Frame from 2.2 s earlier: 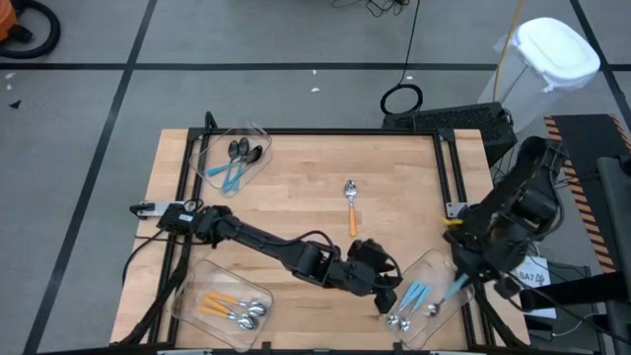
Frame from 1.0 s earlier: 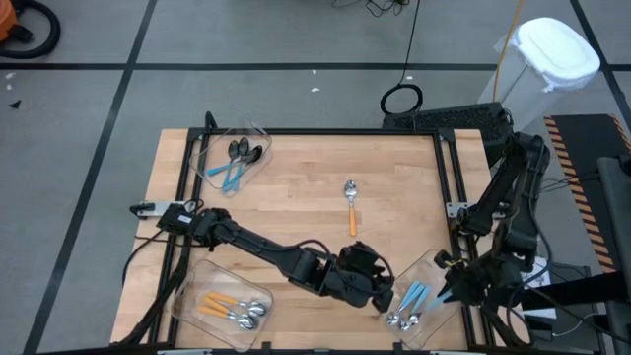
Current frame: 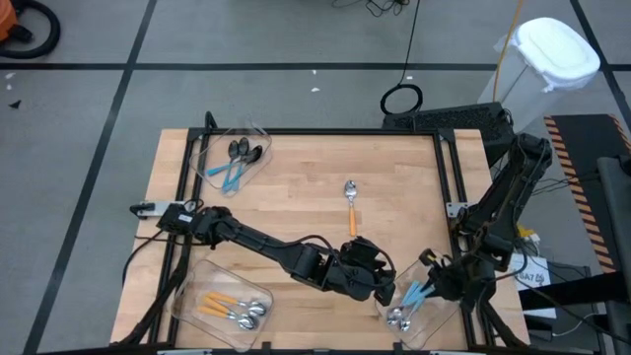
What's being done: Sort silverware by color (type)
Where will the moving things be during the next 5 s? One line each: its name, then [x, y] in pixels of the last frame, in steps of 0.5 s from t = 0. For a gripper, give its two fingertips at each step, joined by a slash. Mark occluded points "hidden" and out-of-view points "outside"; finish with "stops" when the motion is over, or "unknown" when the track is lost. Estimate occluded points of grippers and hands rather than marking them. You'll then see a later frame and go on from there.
robot's left gripper: [387, 263]/[396, 272] [387, 263]/[396, 271] [387, 263]/[396, 271] [387, 263]/[396, 271] [385, 261]/[395, 269] [383, 251]/[393, 259] [381, 235]/[391, 243] [369, 200]/[380, 205] [345, 193]/[356, 196] [346, 205]/[357, 205] [347, 210]/[357, 209]
robot's right gripper: [425, 297]/[422, 292] [423, 299]/[420, 294] [422, 299]/[419, 295] [424, 301]/[418, 294] [434, 309]/[427, 300] [440, 315]/[432, 305] [428, 296]/[422, 285] [412, 244]/[411, 233] [407, 233]/[408, 222] [413, 238]/[413, 227] [422, 236]/[421, 226]

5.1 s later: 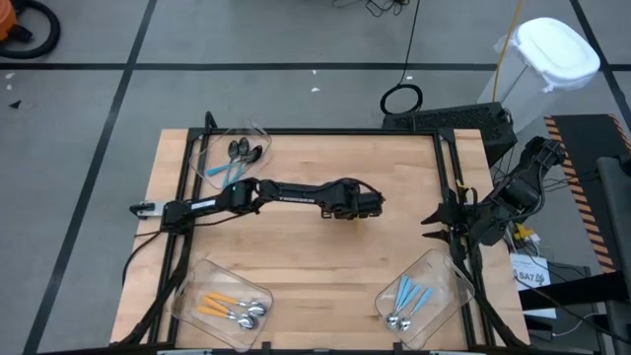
orange-handled spoon: [354, 204] [357, 205] [359, 206] [361, 207] [361, 207] [362, 207] [353, 208] [339, 210] stops
robot's left gripper: [349, 209]/[359, 209] [351, 210]/[361, 209] [356, 210]/[365, 207] [355, 203]/[364, 200] [355, 202]/[360, 199] [363, 196]/[368, 194] [359, 204]/[365, 203] [345, 215]/[351, 215] [336, 208]/[348, 213] [335, 210]/[347, 216] [340, 217]/[341, 218]

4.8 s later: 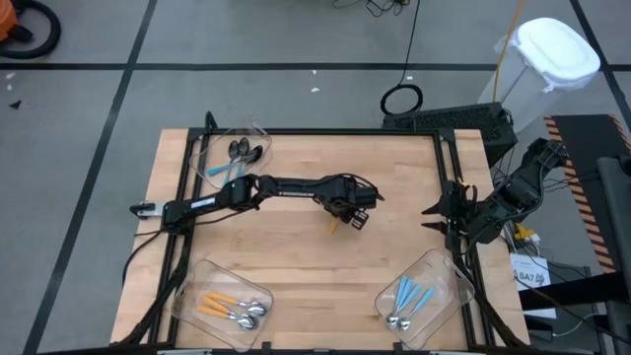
orange-handled spoon: [341, 210] [343, 214] [345, 225] [338, 243] [334, 256] [335, 256] [335, 256] [335, 258] [336, 258] [342, 254] [344, 243]
robot's left gripper: [337, 215]/[343, 219] [341, 215]/[343, 216] [345, 224]/[346, 225] [345, 246]/[346, 246] [343, 260]/[343, 260] [347, 259]/[347, 272] [349, 243]/[350, 256] [340, 254]/[341, 266] [345, 256]/[346, 260] [352, 252]/[352, 252] [360, 244]/[360, 245]
robot's right gripper: [421, 225]/[422, 215] [420, 226]/[422, 216] [425, 231]/[427, 223] [414, 228]/[416, 220] [408, 245]/[410, 236] [429, 268]/[428, 259] [440, 279]/[437, 268] [438, 275]/[435, 265] [433, 271]/[432, 262] [424, 264]/[424, 256] [415, 245]/[416, 238]

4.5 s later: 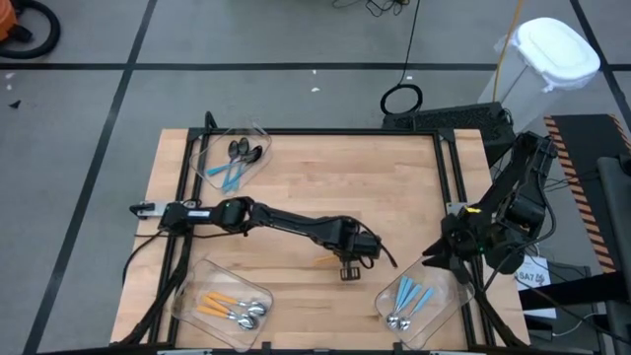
orange-handled spoon: [342, 254] [344, 243] [346, 232] [347, 225] [348, 227] [349, 228] [359, 224] [365, 223] [354, 234] [349, 243] [349, 246]
robot's left gripper: [352, 252]/[352, 252] [360, 244]/[360, 245] [358, 230]/[358, 231] [355, 218]/[355, 219] [354, 221]/[354, 222] [354, 222]/[354, 223] [357, 219]/[358, 228] [331, 174]/[339, 185] [327, 172]/[330, 185] [330, 205]/[333, 224] [338, 241]/[343, 265]
robot's right gripper: [424, 264]/[424, 256] [415, 245]/[416, 238] [419, 224]/[418, 214] [396, 232]/[396, 218] [373, 228]/[372, 215] [369, 226]/[368, 219] [374, 227]/[374, 227] [397, 227]/[397, 227] [388, 233]/[388, 233] [380, 237]/[380, 237] [379, 240]/[379, 240]

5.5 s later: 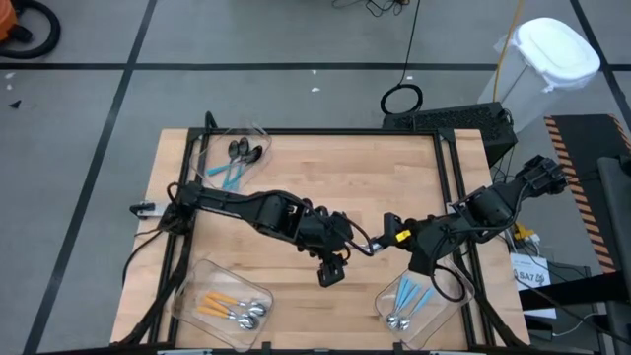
orange-handled spoon: [349, 246] [341, 246] [333, 246] [324, 246] [304, 272] [277, 265] [237, 277] [232, 291] [228, 306] [228, 316] [236, 315]
robot's left gripper: [341, 245]/[346, 263] [344, 254]/[345, 258] [343, 253]/[344, 257] [312, 251]/[312, 255] [290, 266]/[289, 271] [268, 257]/[266, 262] [229, 263]/[227, 267] [214, 294]/[212, 298] [219, 300]/[217, 305] [220, 310]/[218, 314] [224, 311]/[222, 315]
robot's right gripper: [379, 241]/[379, 241] [379, 241]/[379, 241] [382, 242]/[377, 239] [380, 246]/[375, 236] [376, 247]/[376, 235] stops

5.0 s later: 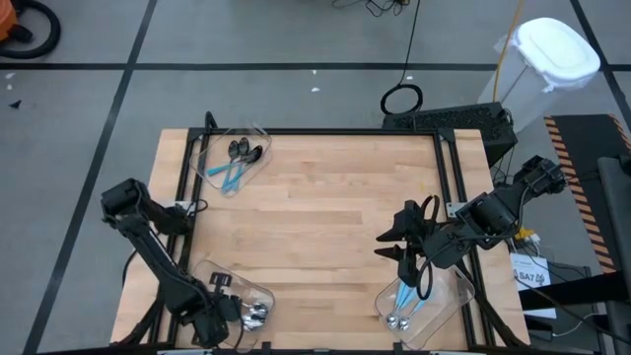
robot's left gripper: [224, 311]/[222, 315] [225, 305]/[224, 311] [222, 299]/[221, 310] [230, 280]/[228, 293] [272, 239]/[271, 244] [302, 204]/[301, 209] [318, 170]/[318, 170] [304, 182]/[304, 182] [286, 189]/[286, 189] [276, 211]/[276, 211] [262, 223]/[262, 223]
robot's right gripper: [375, 250]/[377, 240] [375, 249]/[377, 238] [375, 249]/[377, 238] [374, 247]/[376, 236] [383, 236]/[383, 235] [415, 204]/[415, 204] [445, 175]/[445, 175] [436, 181]/[436, 181] [416, 189]/[416, 189] [397, 210]/[397, 210] [393, 214]/[393, 214]

